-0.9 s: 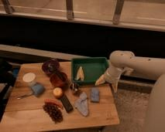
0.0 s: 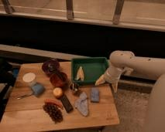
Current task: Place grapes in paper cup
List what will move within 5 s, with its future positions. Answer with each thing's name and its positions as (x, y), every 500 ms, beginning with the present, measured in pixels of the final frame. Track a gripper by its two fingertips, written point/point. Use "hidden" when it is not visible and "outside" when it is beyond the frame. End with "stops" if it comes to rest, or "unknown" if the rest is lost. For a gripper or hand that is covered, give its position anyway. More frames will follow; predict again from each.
robot's right gripper: (98, 84)/(115, 90) (98, 84)/(115, 90) (92, 82)/(110, 87) (69, 85)/(88, 84) (52, 95)/(72, 89) (51, 97)/(70, 91) (42, 104)/(61, 97) (39, 107)/(58, 98) (42, 110)/(60, 103) (42, 115)/(61, 108) (41, 117)/(57, 112)

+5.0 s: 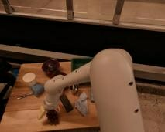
bunch of dark grapes: (51, 114) (48, 115) (50, 112) (52, 101) (53, 88) (49, 77) (44, 74) (42, 73) (31, 69) (26, 71) (25, 70)
robot's right gripper: (41, 117)/(57, 112) (47, 115)/(52, 114) (50, 111)/(52, 111) (51, 100)/(52, 99) (54, 86)/(55, 85) (48, 74)/(49, 74) (44, 71)/(46, 71) (43, 70)/(45, 70) (31, 65)/(32, 65) (21, 70)/(28, 67) (13, 71)/(30, 64)

